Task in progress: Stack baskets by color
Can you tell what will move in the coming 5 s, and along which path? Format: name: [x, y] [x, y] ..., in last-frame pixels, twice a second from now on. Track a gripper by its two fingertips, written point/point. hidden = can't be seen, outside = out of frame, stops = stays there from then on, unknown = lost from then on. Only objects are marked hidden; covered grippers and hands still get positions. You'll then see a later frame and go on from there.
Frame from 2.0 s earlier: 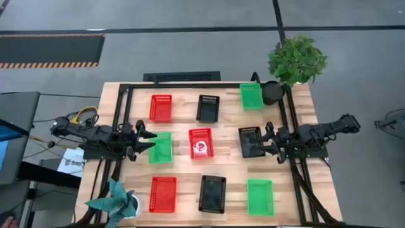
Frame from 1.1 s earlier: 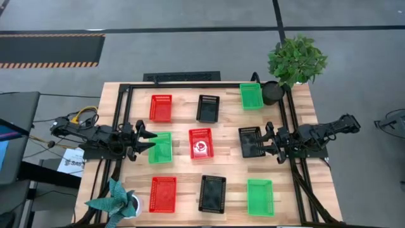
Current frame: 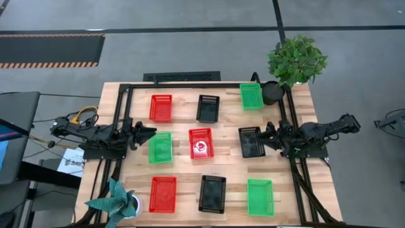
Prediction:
black plastic basket: [208, 108] [208, 108] [208, 108] [208, 108] [208, 108] [208, 108] [208, 108] [208, 108] [208, 109] [230, 117] [260, 135]
robot's left gripper: [157, 130]/[156, 134] [155, 123]/[154, 124] [141, 104]/[138, 105] [139, 100]/[143, 101] [140, 114]/[146, 114] [147, 123]/[152, 123] [147, 123]/[153, 123] [147, 123]/[153, 123] [147, 122]/[152, 122] [147, 122]/[152, 122] [150, 122]/[156, 122]
robot's right gripper: [260, 140]/[257, 135] [261, 122]/[259, 120] [276, 106]/[273, 103] [254, 116]/[259, 113] [254, 138]/[265, 134] [247, 140]/[257, 139] [223, 116]/[232, 116] [212, 115]/[220, 114] [214, 116]/[215, 116] [232, 115]/[233, 115] [272, 141]/[272, 140]

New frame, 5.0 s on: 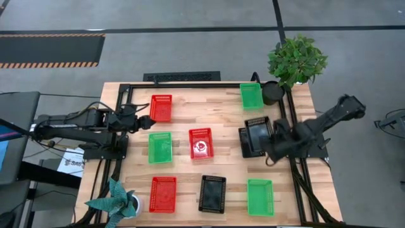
black plastic basket: [260, 135] [254, 138] [251, 141] stops
green plastic basket: [251, 96] [251, 96] [251, 96] [251, 96] [251, 96] [251, 96] [251, 96] [251, 96] [247, 95] [217, 98] [194, 115]
robot's right gripper: [272, 141]/[272, 140] [263, 144]/[264, 144] [260, 146]/[262, 146] [259, 149]/[265, 148] [257, 136]/[265, 135] [239, 113]/[248, 110] [239, 106]/[246, 102] [241, 107]/[247, 104] [241, 106]/[241, 106] [218, 104]/[218, 104] [208, 126]/[208, 126]

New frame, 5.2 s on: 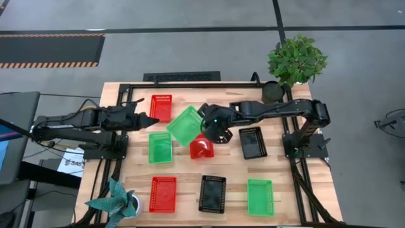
green plastic basket: [187, 126] [175, 136] [162, 142] [163, 142] [164, 142] [164, 144] [166, 146] stops
robot's left gripper: [155, 121]/[159, 120] [147, 109]/[146, 107] [145, 107]/[144, 104] [145, 106]/[144, 104] [145, 105]/[144, 103] [145, 105]/[144, 103] [145, 105]/[144, 103] [145, 105]/[144, 103] [144, 105]/[145, 102] [143, 111]/[149, 109] [140, 109]/[147, 106]
robot's right gripper: [202, 127]/[202, 127] [189, 132]/[189, 132] [174, 135]/[174, 135] [174, 133]/[174, 133] [174, 134]/[174, 134] [175, 135]/[175, 135] [177, 138]/[176, 138] [178, 137]/[176, 136] [176, 136]/[171, 133] [177, 102]/[178, 94] [174, 112]/[178, 108]

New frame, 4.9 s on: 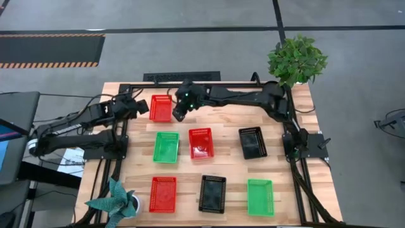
red plastic basket: [161, 108] [161, 108] [167, 107] [172, 102] [176, 92] [178, 89] [183, 90] [188, 90] [195, 92] [202, 94] [207, 111]
robot's left gripper: [139, 109]/[146, 106] [146, 108]/[154, 107] [158, 110]/[165, 109] [167, 108]/[167, 108] [169, 95]/[169, 95] [172, 91]/[172, 91] [177, 93]/[177, 93] [178, 93]/[178, 93] [180, 95]/[184, 97] [176, 92]/[182, 96] [157, 86]/[162, 89]
robot's right gripper: [173, 110]/[177, 105] [179, 111]/[183, 106] [193, 106]/[197, 100] [202, 106]/[206, 102] [192, 93]/[200, 89] [188, 86]/[196, 82] [190, 87]/[197, 83] [195, 86]/[196, 85] [195, 86]/[196, 86] [207, 81]/[207, 81] [202, 118]/[202, 118]

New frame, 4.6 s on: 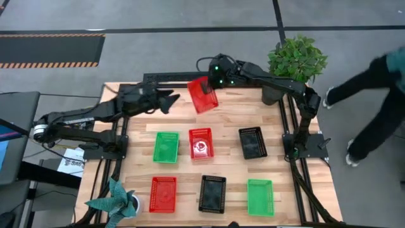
red plastic basket: [202, 94] [208, 114] [214, 133] [206, 141] [203, 142] [204, 143] [205, 144] [205, 145] [204, 146] [207, 149] [206, 149]
robot's left gripper: [173, 90]/[179, 94] [156, 86]/[162, 89] stops
robot's right gripper: [206, 85]/[206, 85] [203, 122]/[203, 122] [219, 124]/[219, 124] [211, 131]/[211, 131] [209, 131]/[209, 131] [209, 134]/[209, 134] [210, 135]/[211, 135] [209, 135]/[212, 134] [209, 135]/[209, 135] [210, 139]/[212, 138] [211, 136]/[213, 135]

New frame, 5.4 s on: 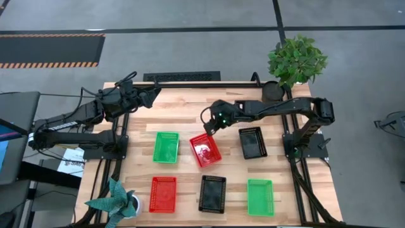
red plastic basket: [206, 149] [206, 149] [207, 148] [208, 147] [210, 141] stops
red plastic basket: [206, 150] [206, 149] [207, 148] [208, 148] [210, 142] stops
green plastic basket: [260, 198] [260, 198] [260, 198] [260, 198] [260, 198] [260, 198] [260, 198] [260, 198] [260, 198] [255, 188] [246, 167]
robot's right gripper: [206, 127]/[208, 125] [201, 139]/[203, 137] [203, 142]/[204, 140] [208, 135]/[210, 134] [210, 130]/[213, 129] [218, 123]/[220, 121] [258, 169]/[265, 165] [273, 199]/[283, 197] [269, 202]/[277, 200] [269, 198]/[270, 198] [263, 176]/[264, 176]

